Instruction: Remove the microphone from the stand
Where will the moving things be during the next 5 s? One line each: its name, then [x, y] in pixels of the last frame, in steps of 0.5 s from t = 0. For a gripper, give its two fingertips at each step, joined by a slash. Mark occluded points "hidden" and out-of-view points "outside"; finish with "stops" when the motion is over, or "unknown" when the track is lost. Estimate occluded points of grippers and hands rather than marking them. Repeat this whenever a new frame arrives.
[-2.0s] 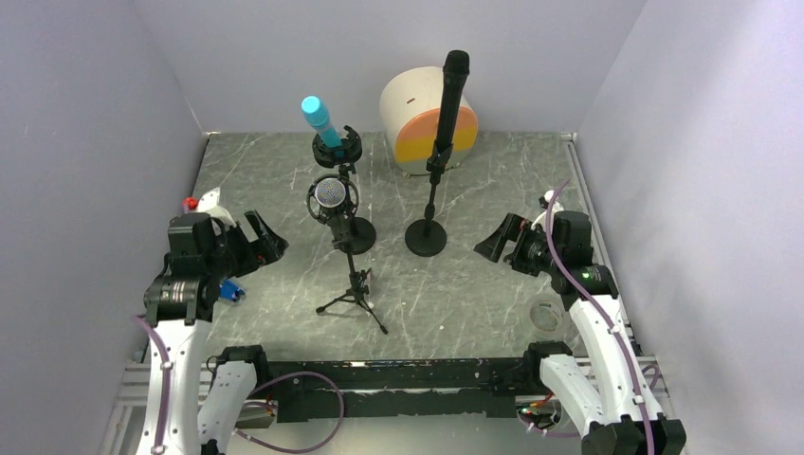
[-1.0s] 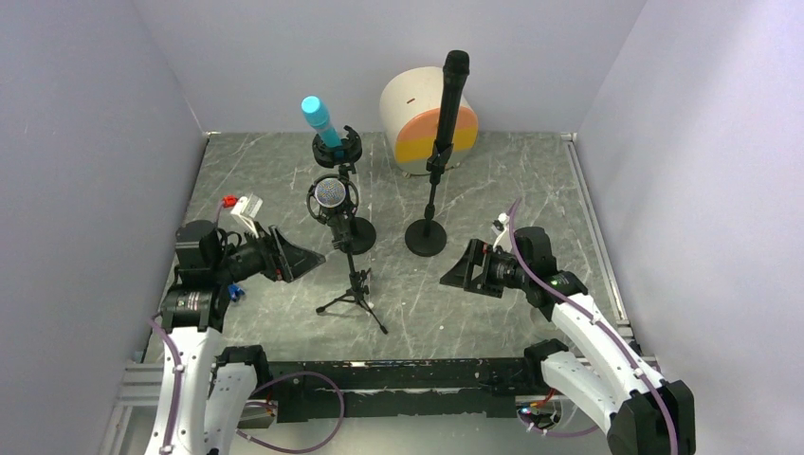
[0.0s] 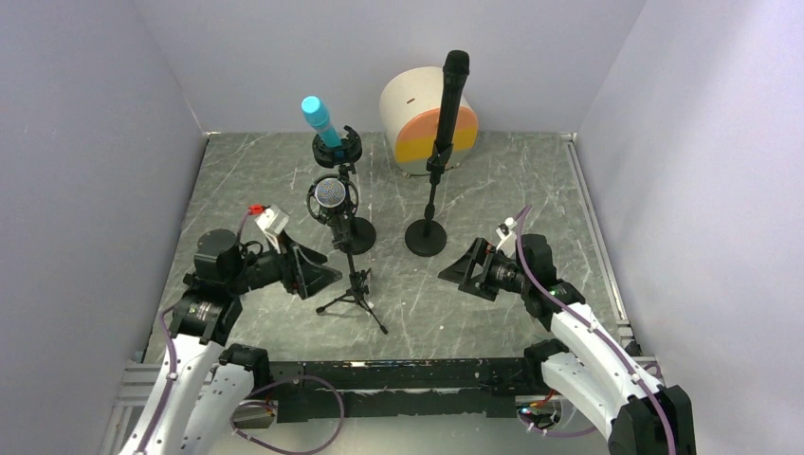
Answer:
silver-headed black microphone: [334, 207] [334, 207] [334, 207] [340, 203] [373, 201] [393, 201] stops
black tripod stand with shock mount: [348, 256] [348, 256] [348, 256] [358, 255] [381, 254] [392, 255] stops
robot's left gripper: [327, 258]/[341, 273] [334, 250]/[348, 263] [352, 251]/[360, 262] [368, 251]/[368, 252] [399, 253]/[399, 254] [405, 252]/[406, 264] [391, 245]/[399, 274] [381, 246]/[393, 267] [382, 246]/[395, 265] [387, 240]/[401, 257] [403, 250]/[418, 268]
robot's right gripper: [441, 273]/[459, 285] [442, 271]/[459, 283] [442, 274]/[459, 287] [442, 276]/[460, 289] [444, 274]/[461, 286] [445, 274]/[463, 286] [447, 261]/[463, 276] [438, 264]/[448, 278] [439, 271]/[450, 284] [439, 270]/[448, 284] [437, 264]/[444, 277]

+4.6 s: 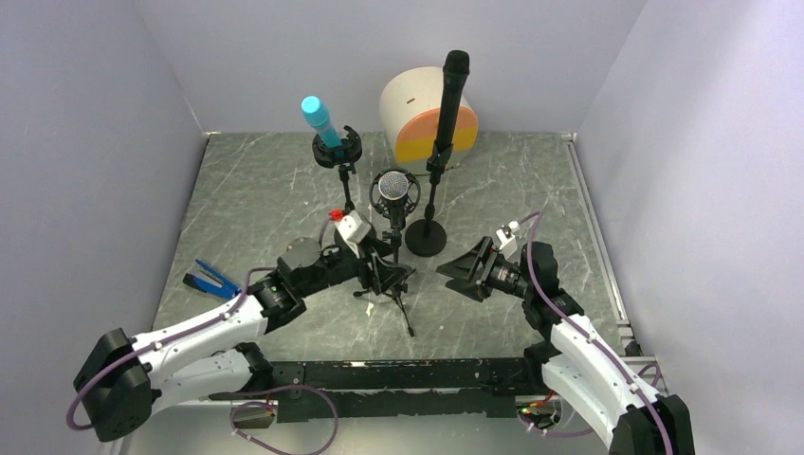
robot's left gripper: [397, 248]/[410, 267] [403, 248]/[417, 265] [393, 247]/[410, 275] [402, 249]/[415, 271] [402, 245]/[408, 254] [401, 242]/[408, 251] [406, 246]/[407, 247] [400, 245]/[401, 247] [399, 246]/[400, 247] [399, 247]/[400, 248] [402, 242]/[408, 250]
robot's right gripper: [439, 267]/[447, 281] [436, 264]/[443, 277] [435, 264]/[441, 276] [429, 267]/[435, 278] [418, 270]/[423, 280] [413, 269]/[418, 279] [409, 267]/[413, 275] [403, 267]/[406, 274] [398, 268]/[400, 272] stops

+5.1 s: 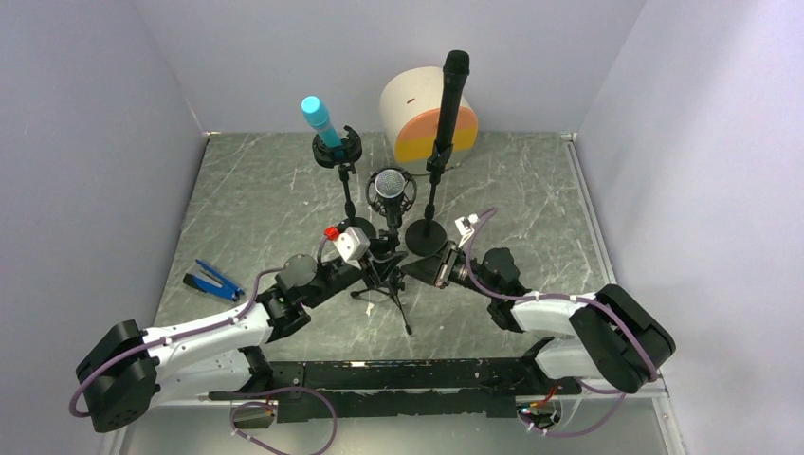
robot's right gripper: [402, 267]/[403, 268] [396, 273]/[399, 271] [396, 276]/[404, 269] [417, 262]/[429, 264] [408, 265]/[410, 275] [395, 271]/[395, 276] [395, 270]/[396, 277] [397, 271]/[398, 277] [396, 275]/[398, 277] [395, 278]/[398, 273] [393, 278]/[409, 260]

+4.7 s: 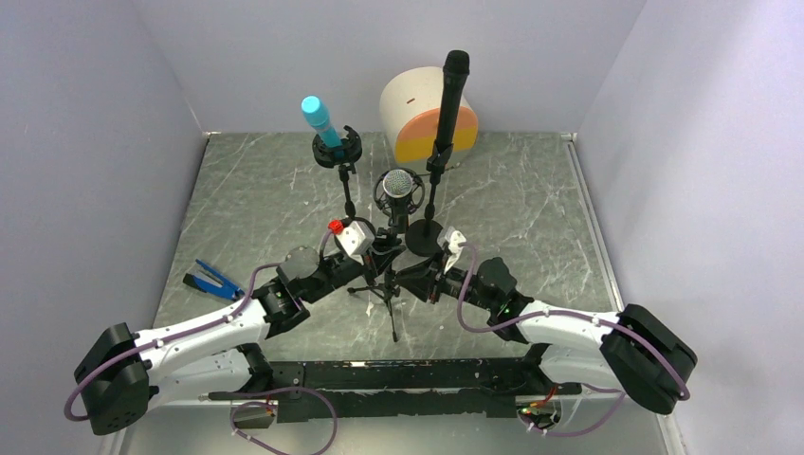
robot's right gripper: [396, 277]/[399, 271] [402, 270]/[421, 261] [405, 276]/[414, 286] [398, 271]/[403, 280] [395, 272]/[397, 276] [395, 273]/[398, 273] [397, 277]/[407, 264] [415, 262]/[426, 267] [403, 271]/[408, 280] [400, 271]/[404, 279] [396, 273]/[398, 278]

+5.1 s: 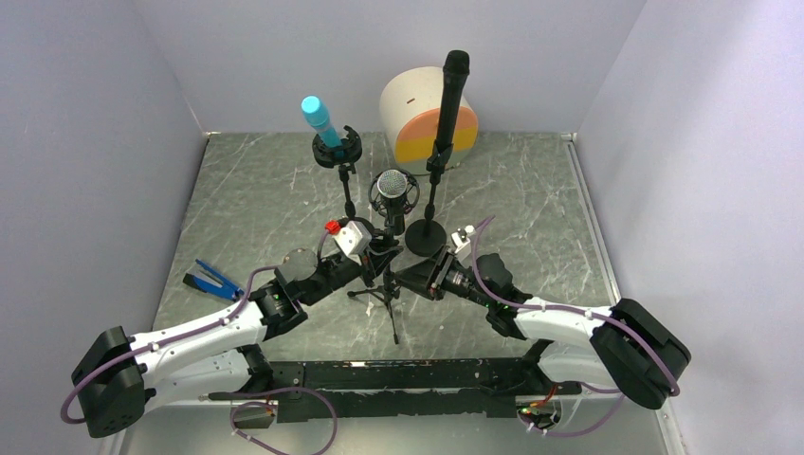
robot's right gripper: [395, 274]/[397, 279] [396, 275]/[398, 278] [394, 277]/[404, 273] [411, 263]/[431, 260] [406, 240]/[422, 242] [392, 223]/[403, 228] [385, 218]/[390, 222] [386, 220]/[390, 224] [389, 223]/[391, 226] [385, 224]/[388, 227] [381, 226]/[385, 230]

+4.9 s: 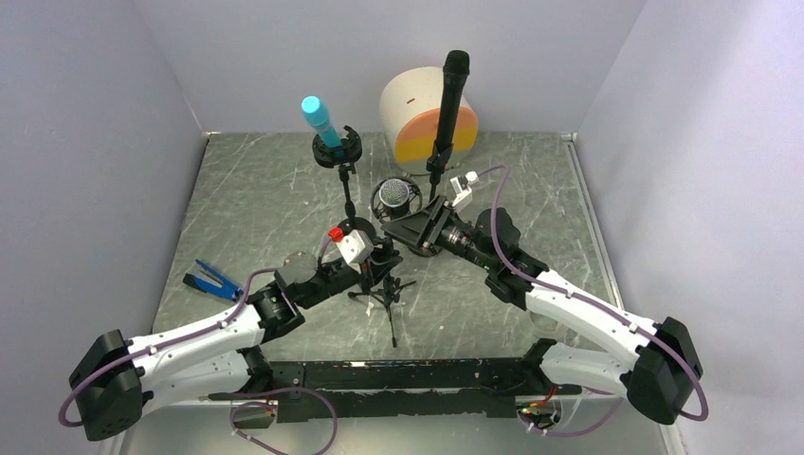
silver-headed black microphone: [396, 209] [392, 211] [390, 210] [395, 216] [398, 226] [400, 233] stops
robot's left gripper: [401, 255]/[402, 257] [399, 256]/[400, 258] [397, 249]/[399, 253] [392, 258]/[397, 265] [376, 272]/[383, 283] [364, 276]/[378, 294] [370, 276]/[384, 294] [373, 277]/[388, 296] [369, 278]/[383, 296] stops
robot's right gripper: [383, 225]/[388, 230] [377, 232]/[380, 233] [374, 228]/[378, 229] [379, 236]/[383, 239] [378, 240]/[385, 245] [381, 248]/[399, 254] [402, 253]/[424, 256] [407, 235]/[432, 223] [390, 218]/[421, 202] [388, 225]/[419, 208] [385, 227]/[413, 210]

